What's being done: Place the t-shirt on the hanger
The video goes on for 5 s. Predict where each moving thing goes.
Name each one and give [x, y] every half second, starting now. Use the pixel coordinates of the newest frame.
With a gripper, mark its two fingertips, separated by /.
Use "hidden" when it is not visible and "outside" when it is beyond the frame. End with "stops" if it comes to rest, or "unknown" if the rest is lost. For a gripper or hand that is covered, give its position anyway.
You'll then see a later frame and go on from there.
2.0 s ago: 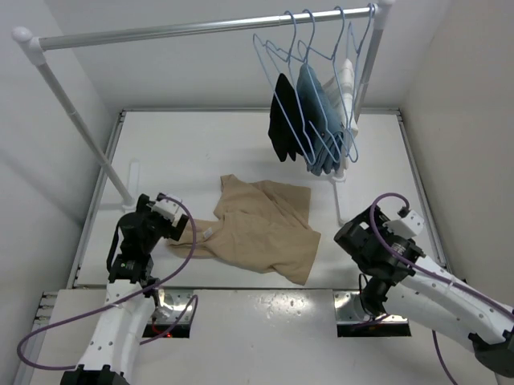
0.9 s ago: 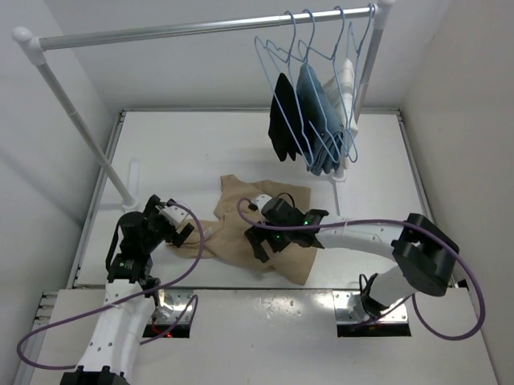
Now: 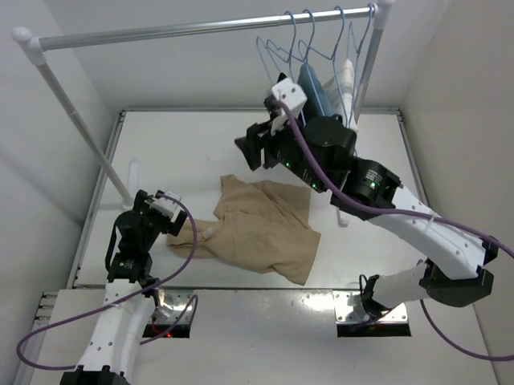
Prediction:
light blue wire hanger: [287, 89] [287, 89] [289, 90] [288, 89] [283, 88] [275, 93] [263, 116] [257, 136] [259, 143] [264, 169] [265, 202]
robot's left gripper: [154, 197]/[180, 211] [157, 197]/[183, 212] [158, 198]/[183, 213] [158, 198]/[184, 213] [159, 198]/[183, 213] [181, 207]/[194, 226] [186, 238]/[186, 247] [187, 239]/[187, 245] [191, 238]/[191, 245] [190, 231]/[190, 231] [192, 214]/[192, 214]
robot's right gripper: [237, 139]/[257, 126] [272, 80]/[304, 76] [280, 83]/[307, 79] [286, 93]/[301, 90] [289, 96]/[290, 96] [276, 91]/[277, 91] [259, 119]/[260, 118] [264, 144]/[265, 143] [266, 149]/[266, 148] [270, 175]/[270, 174] [274, 213]/[274, 212]

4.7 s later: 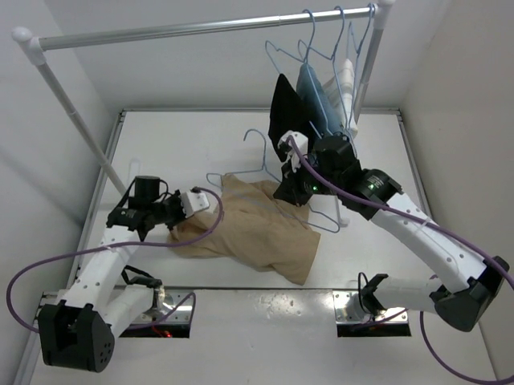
light blue wire hanger: [270, 188] [262, 210] [252, 223] [235, 219] [221, 225] [211, 225] [216, 232] [222, 225] [226, 225] [225, 227] [224, 229]
robot's left gripper: [190, 212]/[190, 212] [192, 214]/[192, 214] [192, 210]/[192, 210] [197, 208]/[197, 208] [212, 197]/[212, 197] [221, 209]/[221, 209] [207, 194]/[216, 216] [185, 169]/[201, 193] [189, 180]/[203, 202] [203, 176]/[215, 198] [174, 168]/[182, 182]
robot's right gripper: [274, 194]/[275, 194] [272, 222]/[273, 221] [255, 227]/[255, 227] [240, 218]/[240, 218] [232, 225]/[232, 224] [226, 222]/[226, 221] [225, 231]/[226, 230] [221, 228]/[222, 227] [225, 231]/[225, 231] [226, 241]/[227, 240] [227, 241]/[227, 241]

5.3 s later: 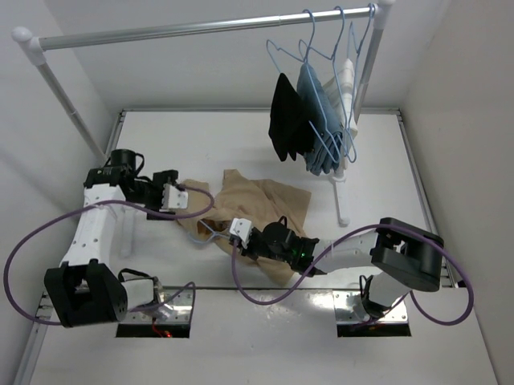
light blue wire hanger: [224, 229] [224, 229] [223, 230] [220, 229] [218, 232] [217, 239] stops
robot's left gripper: [178, 187]/[176, 213] [199, 208]/[191, 233] [197, 218]/[194, 226] [201, 226]/[200, 228] [198, 229]/[198, 230] [194, 239]/[193, 239] [191, 247]/[190, 248] stops
robot's right gripper: [229, 243]/[230, 242] [229, 242]/[230, 241] [229, 242]/[229, 241] [223, 238]/[223, 237] [224, 240]/[232, 220] [195, 221]/[212, 197] [206, 218]/[220, 207] [213, 227]/[224, 219] [219, 225]/[232, 215] [215, 219]/[225, 212] [224, 222]/[226, 220]

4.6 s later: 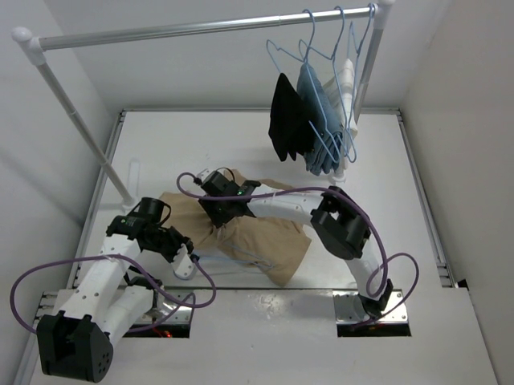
light blue wire hanger: [215, 243] [217, 242] [219, 237] [222, 230] [221, 232] [221, 235] [220, 236] [222, 229] [224, 223] [227, 216] [233, 215]
robot's left gripper: [191, 245]/[191, 246] [191, 244]/[191, 245] [194, 239]/[194, 240] [198, 235]/[198, 236] [196, 244]/[196, 245] [196, 245]/[196, 246] [196, 244]/[196, 245] [196, 243]/[196, 244] [196, 236]/[196, 237] [198, 225]/[198, 226] [199, 227]/[199, 228]
robot's right gripper: [215, 222]/[224, 215] [226, 218]/[227, 218] [246, 204]/[246, 204] [259, 214]/[259, 214] [238, 209]/[247, 206] [243, 211]/[255, 206] [238, 208]/[249, 203] [243, 213]/[248, 210] [272, 213]/[273, 213] [292, 211]/[292, 211] [286, 206]/[287, 206]

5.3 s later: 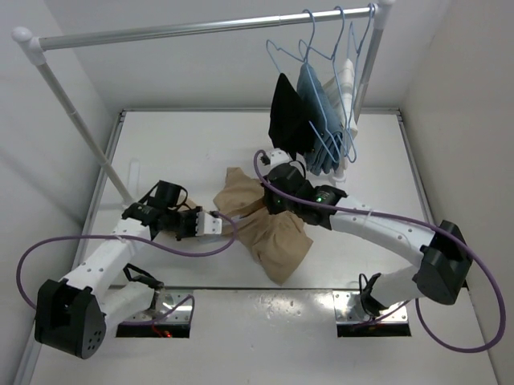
tan t-shirt: [251, 222] [250, 218] [250, 218] [248, 218] [249, 220] [252, 223] [255, 222] [248, 203] [242, 198] [242, 198] [238, 192]
light blue wire hanger: [237, 216] [237, 210] [236, 214] [232, 213] [231, 214] [237, 215] [242, 208] [239, 171] [221, 156] [214, 152] [214, 151]
robot's left gripper: [204, 229]/[204, 230] [212, 217]/[212, 218] [214, 219]/[213, 220] [213, 215]/[213, 216] [213, 208]/[212, 213] [202, 184]/[206, 214] [173, 163]/[195, 182] [180, 169]/[201, 193] [206, 177]/[221, 201] [193, 172]/[215, 191] [202, 186]/[206, 190]
robot's right gripper: [264, 201]/[265, 201] [254, 216]/[261, 211] [248, 214]/[259, 197] [239, 224]/[239, 223] [242, 223]/[243, 222] [252, 225]/[253, 224] [251, 214]/[252, 213] [238, 168]/[239, 167] [211, 143]/[212, 143] [205, 143]/[206, 144] [201, 153]/[202, 153]

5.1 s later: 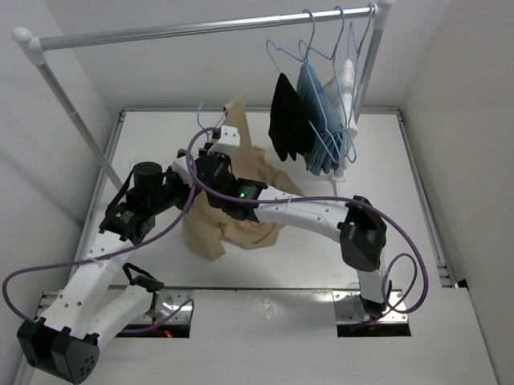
tan t-shirt: [237, 191] [236, 189] [234, 206] [236, 212] [238, 209] [238, 208] [240, 207] [242, 207] [241, 203] [237, 192] [238, 190]
light blue wire hanger: [214, 152] [213, 155] [213, 172] [211, 183] [213, 183] [212, 186] [219, 186] [221, 174] [220, 167] [216, 148] [220, 145]
robot's left gripper: [200, 188]/[201, 188] [194, 189]/[194, 189] [194, 190]/[194, 190] [198, 204]/[198, 204] [200, 215]/[200, 215] [201, 216]/[201, 216] [201, 220]/[201, 220] [196, 217]/[203, 237] [195, 197]/[212, 221] [188, 155]/[211, 180] [191, 162]/[212, 186]
robot's right gripper: [200, 155]/[202, 155] [196, 157]/[200, 158] [197, 160]/[219, 160] [194, 161]/[217, 160] [188, 176]/[208, 174] [192, 198]/[200, 196] [206, 199]/[208, 199] [200, 173]/[201, 173] [193, 162]/[194, 162] [184, 137]/[185, 137] [189, 133]/[189, 132]

